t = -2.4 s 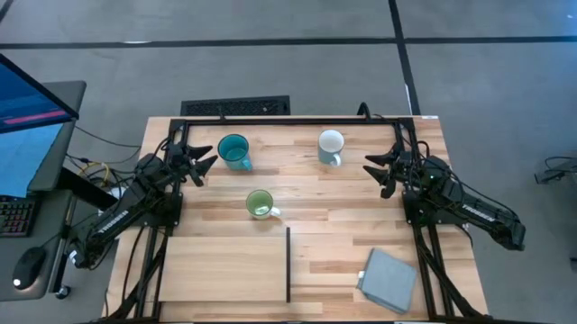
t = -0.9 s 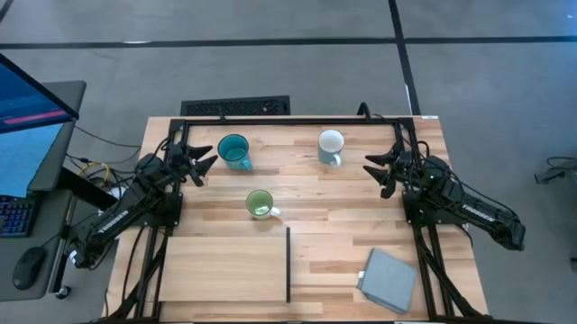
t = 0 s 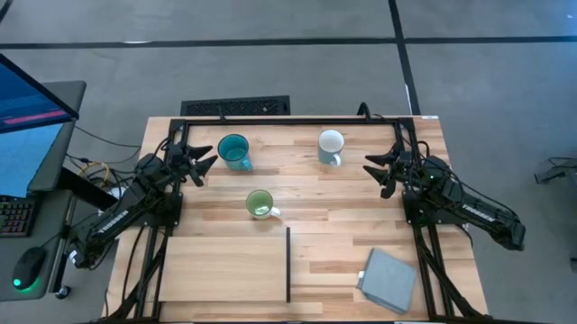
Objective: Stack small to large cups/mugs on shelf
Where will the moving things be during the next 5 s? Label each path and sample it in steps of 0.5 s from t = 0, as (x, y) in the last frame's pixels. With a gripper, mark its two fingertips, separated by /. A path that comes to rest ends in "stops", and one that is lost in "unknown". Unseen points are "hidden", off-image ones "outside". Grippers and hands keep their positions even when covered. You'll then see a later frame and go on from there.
robot's left gripper: (212, 147)/(217, 156) (212, 147)/(217, 156) (212, 147)/(217, 155) (210, 145)/(216, 153) (206, 141)/(213, 147) (207, 142)/(214, 148) (207, 141)/(214, 149) (207, 142)/(214, 149) (210, 140)/(219, 147) (216, 134)/(226, 141) (217, 135)/(227, 142)

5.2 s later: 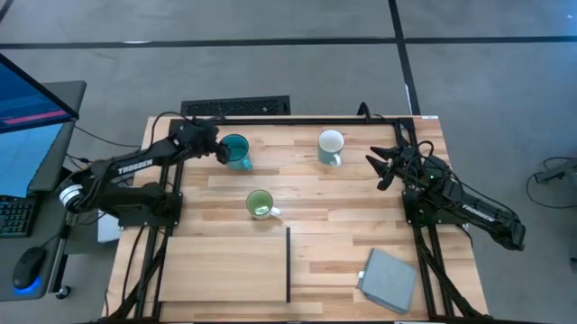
teal mug: (234, 151) (234, 151) (234, 154) (231, 165) (226, 180) (225, 197) (219, 218) (209, 237) (201, 246) (196, 253) (191, 261)
robot's left gripper: (217, 138)/(227, 144) (223, 140)/(231, 145) (229, 146)/(230, 146) (226, 155)/(227, 156) (222, 167)/(222, 168) (231, 187)/(231, 187) (230, 207)/(230, 207) (215, 225)/(215, 226) (204, 229)/(204, 230) (198, 240)/(198, 240) (191, 247)/(191, 247)

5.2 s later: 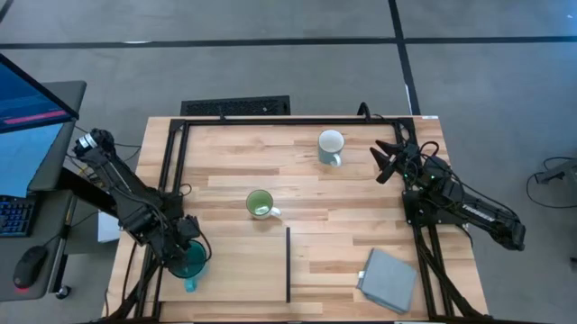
robot's left gripper: (189, 244)/(189, 245) (189, 242)/(190, 247) (191, 243)/(191, 245) (194, 243)/(194, 244) (197, 243)/(196, 248) (196, 243)/(196, 248) (196, 243)/(196, 248) (196, 243)/(196, 248) (195, 242)/(194, 253) (193, 244)/(192, 255) (185, 215)/(185, 226)

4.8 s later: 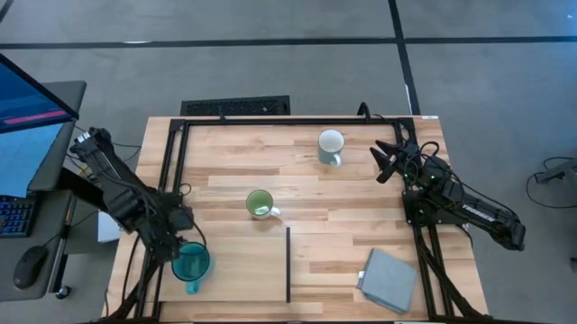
robot's left gripper: (188, 229)/(187, 240) (202, 190)/(206, 201) (208, 164)/(215, 172) (230, 158)/(238, 164) (240, 166)/(248, 173) (242, 183)/(250, 188) (243, 188)/(251, 194) (245, 195)/(252, 201) stops

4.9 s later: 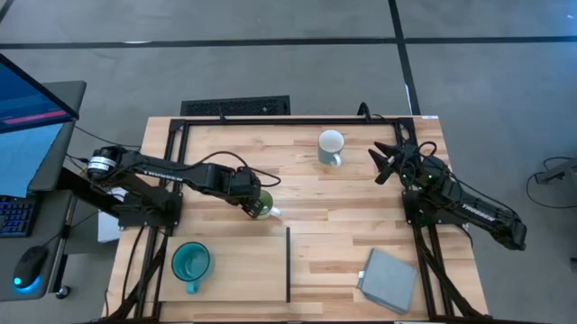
green and white mug: (261, 205) (256, 206) (253, 210) (247, 208) (233, 228) (228, 253) (230, 259) (229, 261) stops
robot's left gripper: (247, 197)/(254, 203) (246, 208)/(252, 212) (250, 211)/(251, 211) (246, 199)/(247, 199) (231, 218)/(231, 218) (232, 239)/(232, 240) (235, 244)/(235, 245) (235, 250)/(235, 251) (228, 250)/(228, 250) stops

